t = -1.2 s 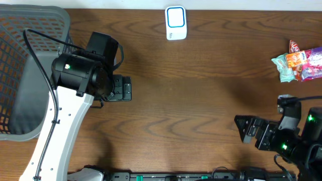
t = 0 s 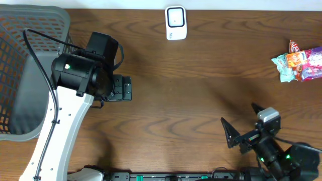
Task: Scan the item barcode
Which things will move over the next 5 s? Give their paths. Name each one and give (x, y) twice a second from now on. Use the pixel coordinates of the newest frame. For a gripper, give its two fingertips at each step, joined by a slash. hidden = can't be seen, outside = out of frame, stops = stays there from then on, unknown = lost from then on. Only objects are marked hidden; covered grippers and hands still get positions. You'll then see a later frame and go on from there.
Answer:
robot's left gripper: (96, 92)/(126, 93) (96, 92)/(126, 93) (96, 92)/(126, 93) (96, 92)/(126, 93) (96, 92)/(126, 93) (96, 92)/(126, 93) (96, 92)/(126, 93) (96, 92)/(126, 93) (96, 89)/(126, 89) (101, 100)/(128, 101) (100, 99)/(126, 101)
robot's right gripper: (222, 118)/(249, 104) (224, 113)/(252, 103) (231, 102)/(260, 98) (229, 102)/(258, 99) (231, 103)/(259, 102) stops

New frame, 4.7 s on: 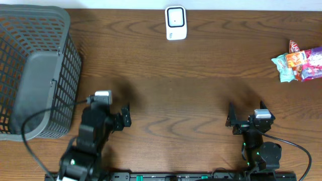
robot's left gripper: (103, 102)/(128, 103) (96, 100)/(122, 101) (84, 101)/(111, 100) (85, 103)/(111, 102) stops

